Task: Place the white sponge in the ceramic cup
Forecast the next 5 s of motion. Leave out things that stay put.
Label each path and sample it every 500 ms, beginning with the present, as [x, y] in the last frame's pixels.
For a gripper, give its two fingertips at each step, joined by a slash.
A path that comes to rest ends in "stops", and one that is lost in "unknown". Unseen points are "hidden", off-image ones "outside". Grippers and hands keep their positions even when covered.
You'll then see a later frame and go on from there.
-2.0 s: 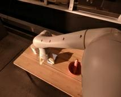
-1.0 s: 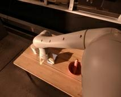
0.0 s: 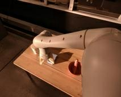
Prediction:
robot's right gripper: [42, 65]/[54, 63] [42, 62]/[54, 62] [46, 56]/[56, 58] [50, 57]/[60, 59] [49, 57]/[59, 58] [51, 56]/[61, 57] [52, 55]/[62, 56] [50, 54]/[59, 55] [49, 55]/[58, 56] [48, 56]/[57, 57] [50, 56]/[59, 57]

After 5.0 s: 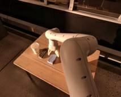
blue-white sponge: [52, 59] [52, 59] [52, 59] [52, 59] [51, 55] [51, 50] [50, 45] [47, 41] [45, 39] [43, 36] [40, 34]
robot's right gripper: [50, 56]/[59, 57] [49, 56]/[58, 58] [51, 57]/[57, 58] [53, 57]/[54, 57] [53, 53]/[54, 53] [54, 47]/[55, 47] [51, 43]/[52, 43] [49, 39]/[50, 39] [47, 36]/[48, 36] [43, 34]/[43, 34] [43, 34]/[44, 34]

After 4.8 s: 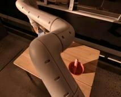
blue-white sponge: [41, 35] [39, 34] [36, 33] [35, 33] [32, 34] [30, 35] [31, 37] [31, 38] [31, 39] [32, 39] [32, 40]
robot's right gripper: [43, 34]/[44, 34] [41, 31]/[42, 31] [33, 29]/[34, 29] [35, 30]/[36, 30] [31, 31]/[32, 30] [30, 33]/[31, 33] [30, 35]/[31, 35] [31, 36]/[32, 36] [32, 37]/[32, 37] [32, 38]/[32, 37] [33, 38]/[33, 38]

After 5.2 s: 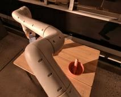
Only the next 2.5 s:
blue-white sponge: [33, 40] [33, 41] [33, 41] [33, 42] [33, 42] [34, 43]

